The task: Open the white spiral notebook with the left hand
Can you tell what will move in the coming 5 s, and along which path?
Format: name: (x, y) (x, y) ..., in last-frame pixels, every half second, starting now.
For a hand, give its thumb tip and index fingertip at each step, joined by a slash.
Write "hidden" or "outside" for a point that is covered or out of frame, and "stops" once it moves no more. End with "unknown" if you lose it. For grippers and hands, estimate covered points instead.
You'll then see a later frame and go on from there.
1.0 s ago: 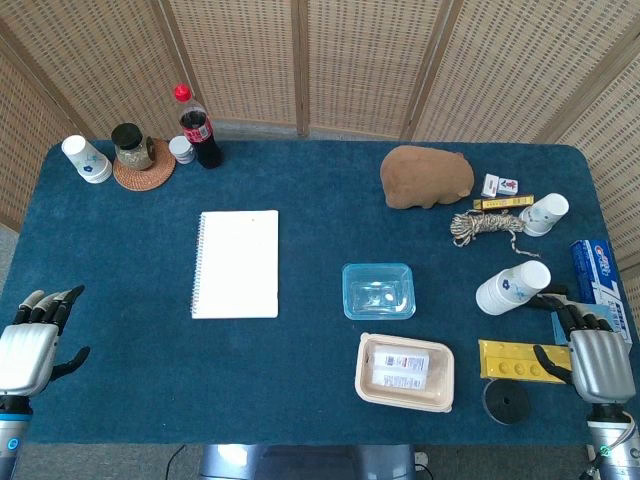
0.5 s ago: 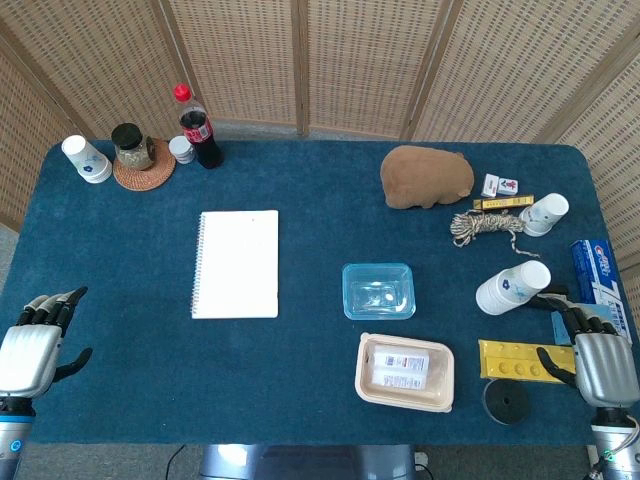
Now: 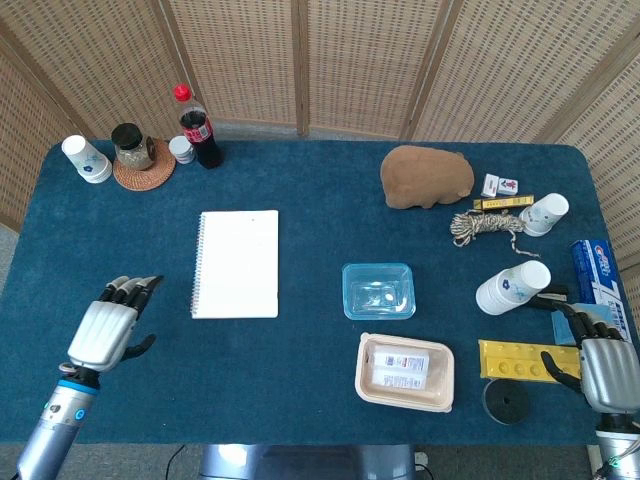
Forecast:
white spiral notebook: (236, 264) (236, 264) (236, 264) (236, 264) (236, 264) (236, 263) (233, 256) (224, 247) (207, 246) (185, 250) (187, 253)
left robot hand: (154, 337)/(162, 277) (213, 332)/(234, 275) (245, 327)/(268, 274) (260, 324)/(284, 274) (266, 319)/(290, 273) (269, 315)/(288, 270) (263, 305)/(279, 260) (231, 294)/(235, 245) (164, 297)/(148, 247) (93, 315)/(68, 265) (73, 323)/(51, 271)
right robot hand: (544, 352)/(555, 302) (557, 360)/(571, 310) (573, 365)/(589, 315) (579, 368)/(596, 318) (584, 370)/(603, 320) (588, 372)/(609, 322) (590, 373)/(611, 323) (591, 372)/(612, 322) (588, 368)/(610, 318) (577, 363)/(598, 312) (571, 361)/(590, 310)

